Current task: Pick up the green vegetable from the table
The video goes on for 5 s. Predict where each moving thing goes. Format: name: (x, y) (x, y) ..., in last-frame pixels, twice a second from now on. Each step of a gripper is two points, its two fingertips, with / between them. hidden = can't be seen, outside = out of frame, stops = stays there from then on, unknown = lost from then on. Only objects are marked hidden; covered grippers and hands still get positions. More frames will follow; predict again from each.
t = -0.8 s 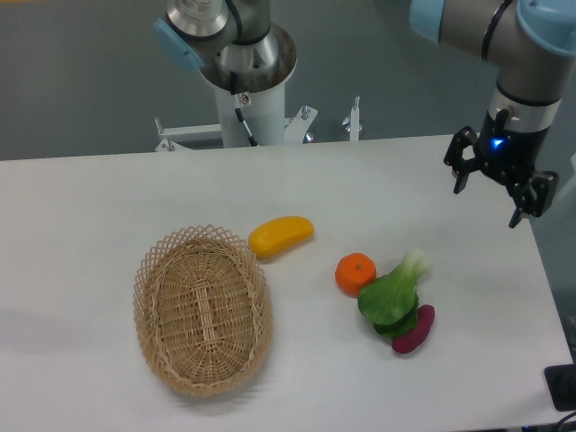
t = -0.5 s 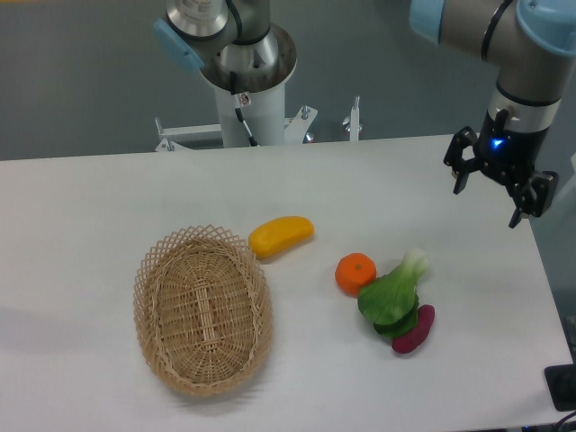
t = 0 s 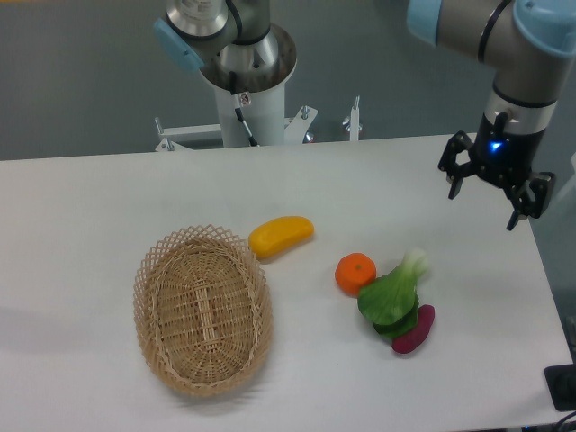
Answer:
green bok choy: (392, 296) (392, 296) (392, 296) (392, 296) (392, 296) (392, 296) (393, 297) (398, 297) (406, 291) (385, 298) (384, 300)
gripper: (511, 224)/(457, 196) (478, 252)/(427, 224) (461, 273)/(416, 245) (443, 276)/(403, 249) (430, 278)/(391, 252) (426, 279)/(387, 254) (424, 274)/(405, 262) (426, 275)/(411, 266) (444, 257)/(428, 248) (417, 268)/(398, 258) (400, 275)/(376, 269)

